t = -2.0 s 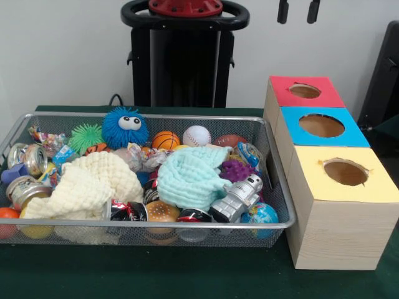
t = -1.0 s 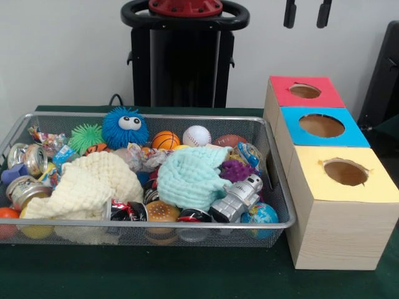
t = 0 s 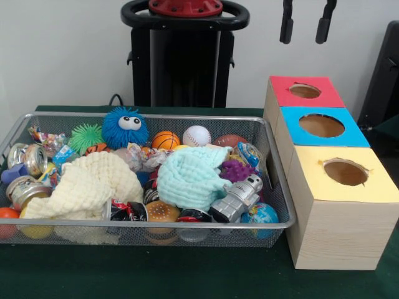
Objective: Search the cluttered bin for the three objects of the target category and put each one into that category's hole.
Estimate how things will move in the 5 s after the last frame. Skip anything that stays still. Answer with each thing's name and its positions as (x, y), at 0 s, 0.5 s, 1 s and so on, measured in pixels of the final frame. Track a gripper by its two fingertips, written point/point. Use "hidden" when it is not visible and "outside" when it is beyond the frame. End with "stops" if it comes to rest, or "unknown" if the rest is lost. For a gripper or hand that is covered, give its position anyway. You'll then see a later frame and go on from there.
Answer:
gripper: (311, 42)/(286, 42) (299, 43)/(273, 43) (277, 44)/(250, 43) (255, 44)/(227, 43) (250, 50)/(223, 49) (253, 67)/(227, 66) (252, 90)/(228, 89) (250, 101)/(227, 100) (248, 109)/(226, 108) (248, 117)/(226, 117) (249, 126)/(228, 126)

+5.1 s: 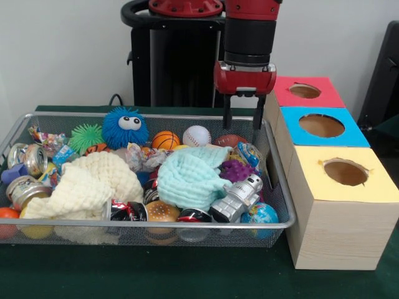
gripper: (249, 128)/(228, 128) (253, 140)/(233, 141) (265, 147)/(246, 148) (264, 149)/(245, 150) (260, 149)/(240, 151) (254, 150)/(234, 151) (261, 150)/(242, 151) (255, 151)/(237, 153) (249, 152)/(238, 153) (242, 152)/(240, 152) (243, 151)/(241, 151)

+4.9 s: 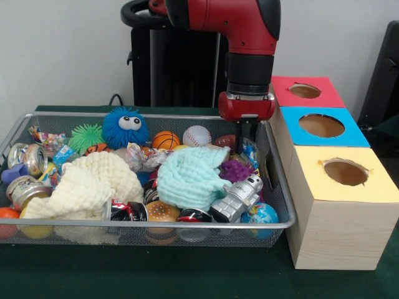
crushed clear plastic bottle with blue label: (246, 156) (248, 148) (254, 135) (263, 121) (273, 114) (281, 112) (283, 111) (285, 108) (284, 104) (285, 96) (285, 91)
gripper: (243, 151)/(240, 152) (245, 144)/(243, 145) (248, 128)/(245, 128) (256, 113)/(253, 113) (271, 105)/(269, 105) (278, 104)/(275, 104) (280, 102)/(278, 102) (281, 99)/(279, 99) (281, 97)/(278, 97) (281, 89)/(279, 89) (281, 83)/(278, 83)

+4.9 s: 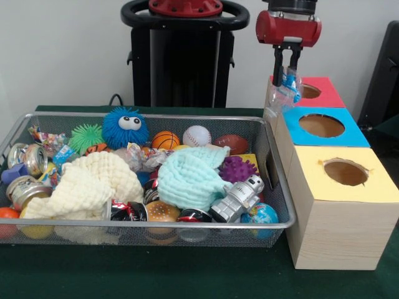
crushed clear plastic bottle with blue label: (286, 92) (285, 88) (294, 86) (304, 83) (307, 82) (308, 84) (310, 85) (317, 87) (320, 87) (324, 87) (324, 89)
gripper: (281, 85)/(279, 85) (281, 80)/(278, 80) (285, 79)/(283, 79) (299, 76)/(297, 76) (303, 72)/(301, 72) (303, 76)/(301, 76) (304, 77)/(302, 77) (311, 78)/(309, 78) (314, 80)/(312, 80) (317, 78)/(315, 78) (320, 81)/(318, 81)

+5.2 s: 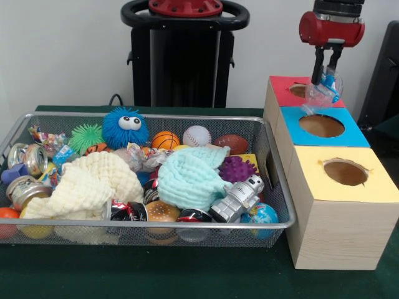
crushed clear plastic bottle with blue label: (324, 91) (327, 92) (326, 114) hidden hidden hidden hidden hidden hidden hidden hidden
gripper: (319, 83)/(317, 83) (324, 84)/(307, 83) (321, 85)/(302, 84) (318, 86)/(298, 85) (315, 86)/(296, 85) (311, 75)/(289, 74) (310, 58)/(287, 57) (282, 58)/(257, 56) (269, 62)/(243, 60) (266, 65)/(240, 64) (253, 66)/(227, 66)

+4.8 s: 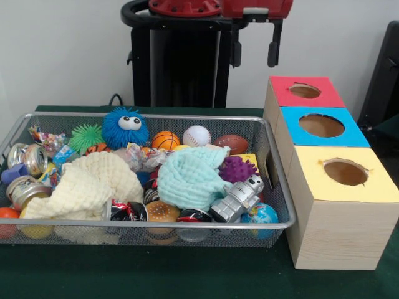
gripper: (263, 65)/(236, 64) (241, 68)/(214, 69) (211, 73)/(184, 74) (204, 74)/(177, 76) (205, 71)/(178, 74) (201, 65)/(175, 68) (198, 65)/(171, 68) (191, 64)/(164, 67) (180, 67)/(153, 71) (187, 84)/(162, 88) (189, 94)/(166, 98)

